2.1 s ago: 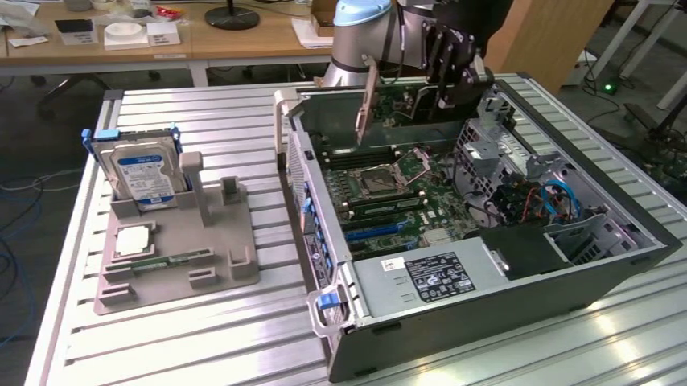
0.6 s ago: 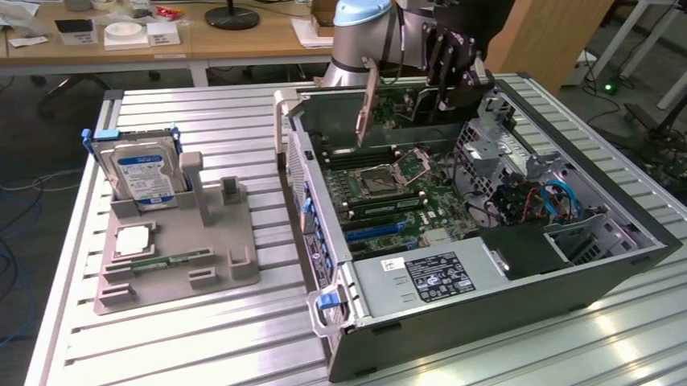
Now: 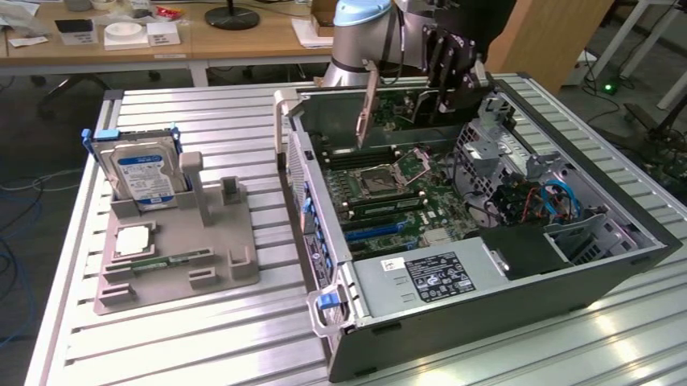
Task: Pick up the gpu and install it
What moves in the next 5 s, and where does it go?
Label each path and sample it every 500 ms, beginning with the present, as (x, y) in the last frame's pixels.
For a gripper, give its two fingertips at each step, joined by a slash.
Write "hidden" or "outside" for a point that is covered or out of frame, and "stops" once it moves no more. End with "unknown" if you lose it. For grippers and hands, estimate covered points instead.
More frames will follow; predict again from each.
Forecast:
green graphics card: (423, 106) (423, 111) (423, 117) (423, 125) (421, 133) (420, 140) (418, 147) (416, 153) (415, 158) (413, 164) (411, 169)
gripper: (430, 113)/(435, 122) (431, 116)/(436, 125) (431, 122)/(436, 131) (431, 129)/(436, 138) (430, 137)/(436, 146) (429, 143)/(434, 152) (428, 149)/(433, 158) (427, 155)/(432, 164) (426, 160)/(431, 170) (425, 166)/(429, 175) (423, 172)/(428, 181)

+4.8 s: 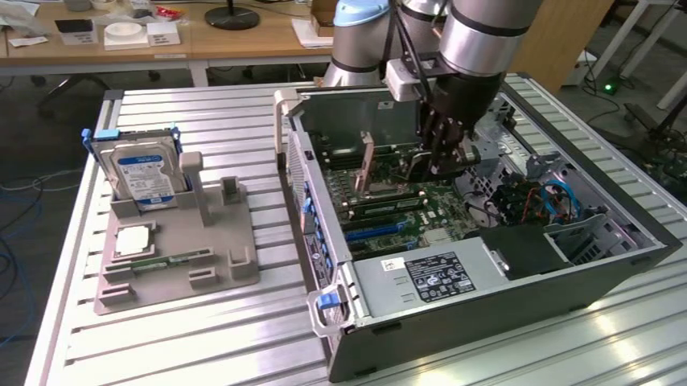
green graphics card: (412, 167) (410, 172) (408, 176) (405, 180) (403, 183) (400, 186) (396, 189) (393, 192) (390, 195) (386, 197) (383, 200)
gripper: (424, 170)/(429, 179) (423, 175)/(428, 184) (420, 179)/(425, 189) (418, 184)/(423, 193) (414, 186)/(419, 196) (410, 189)/(415, 199) (407, 194)/(411, 203) (404, 197)/(408, 206) (400, 200)/(404, 210) (396, 205)/(400, 214) (393, 207)/(397, 216)

